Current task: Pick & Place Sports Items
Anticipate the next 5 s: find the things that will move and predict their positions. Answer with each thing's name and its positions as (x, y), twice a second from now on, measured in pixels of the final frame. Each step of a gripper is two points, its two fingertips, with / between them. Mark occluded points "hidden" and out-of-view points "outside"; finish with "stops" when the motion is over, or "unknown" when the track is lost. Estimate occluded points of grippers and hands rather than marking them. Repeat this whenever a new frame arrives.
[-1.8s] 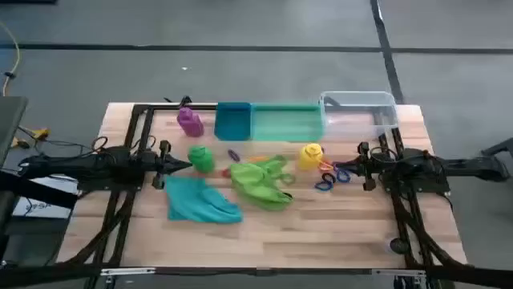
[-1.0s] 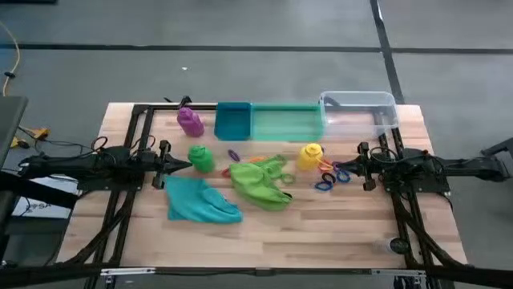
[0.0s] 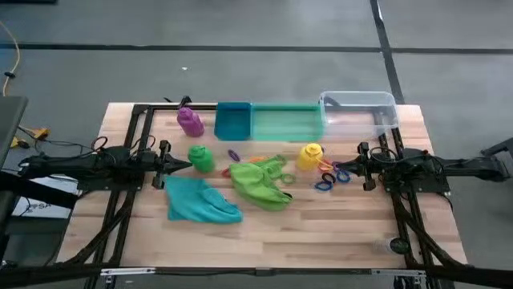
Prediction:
left gripper: (192, 165)/(192, 164) (192, 165)/(192, 164) (192, 165)/(192, 164) (192, 165)/(192, 164) (192, 165)/(192, 164) (192, 166)/(192, 165) (191, 164)/(191, 164) (190, 162)/(190, 158) (188, 162)/(189, 151) (192, 160)/(189, 146) (196, 158)/(190, 141)

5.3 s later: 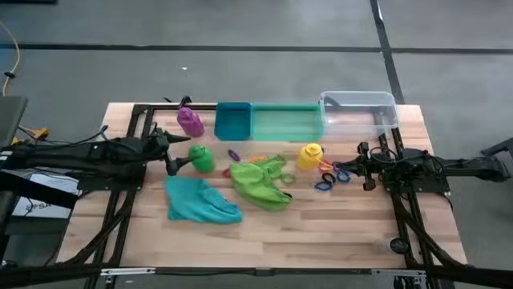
green bottle: (201, 159) (201, 159) (201, 159) (202, 159) (202, 155) (211, 151) (240, 139) (279, 121) (314, 105) (331, 97) (338, 106)
left gripper: (198, 157)/(191, 138) (203, 158)/(195, 141) (206, 160)/(198, 143) (206, 159)/(199, 144) (206, 153)/(200, 141) (215, 149)/(209, 136) (245, 138)/(238, 125) (285, 120)/(277, 108) (320, 104)/(311, 93) (334, 96)/(325, 86) (343, 104)/(333, 94)

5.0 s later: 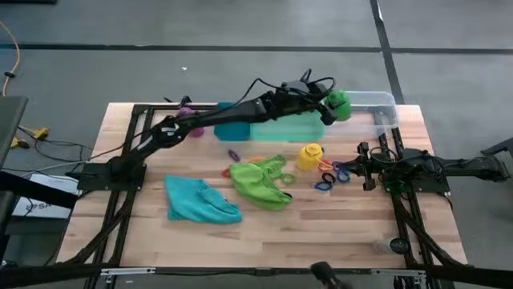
green bottle: (338, 106) (337, 110) (336, 116) (335, 116) (341, 115) (336, 117) stops
left gripper: (343, 104)/(333, 94) (341, 108)/(333, 98) (341, 114)/(333, 104) (341, 115)/(332, 104) (344, 117)/(330, 101) (346, 112)/(331, 97) (342, 114)/(330, 98) (334, 130)/(326, 111) (309, 150)/(307, 132) (290, 156)/(291, 138) (273, 158)/(275, 140)

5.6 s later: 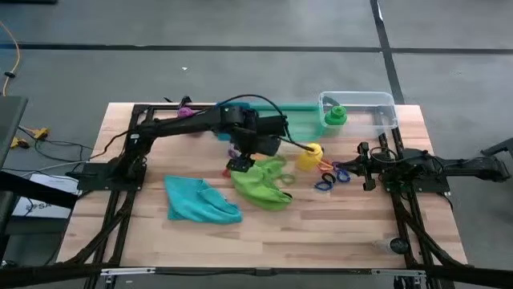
left gripper: (253, 160)/(256, 143) (248, 154)/(251, 138) (239, 157)/(245, 144) (230, 160)/(238, 149) (230, 160)/(238, 151) (230, 161)/(238, 152) (231, 159)/(236, 154) (231, 156)/(234, 153) (229, 153)/(232, 151) (230, 151)/(232, 149) (235, 146)/(236, 144)

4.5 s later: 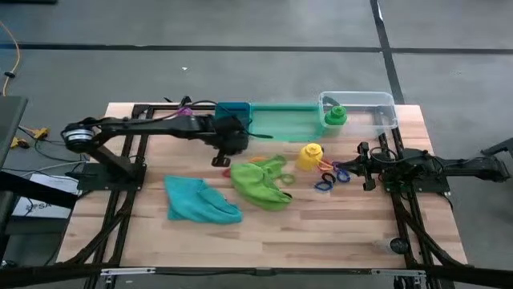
purple hair tie: hidden hidden (237, 137) (232, 125) (232, 124) (231, 128) hidden hidden hidden hidden hidden
left gripper: (230, 151)/(232, 149) (235, 146)/(236, 144) (236, 134)/(237, 132) (232, 123)/(232, 120) (231, 121)/(232, 119) (232, 123)/(232, 116) (229, 136)/(231, 128) (226, 149)/(229, 141) (224, 161)/(229, 153) (227, 168)/(231, 160) (227, 173)/(232, 166)

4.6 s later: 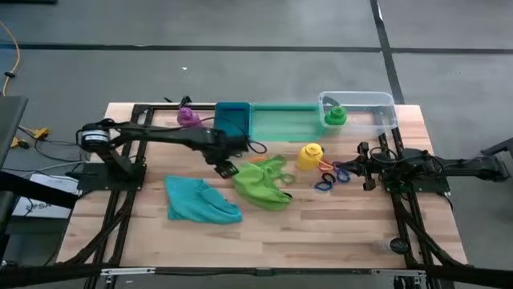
red hair tie: hidden hidden hidden hidden hidden hidden (235, 132) (228, 119) (229, 121) (231, 124) (235, 131)
left gripper: (227, 169)/(232, 161) (227, 174)/(232, 167) (228, 173)/(231, 169) (229, 171)/(230, 169) (229, 164)/(231, 161) (230, 147)/(231, 144) (231, 130)/(232, 128) (225, 117)/(226, 115) (226, 120)/(227, 117) (227, 124)/(229, 119) (225, 124)/(230, 116)

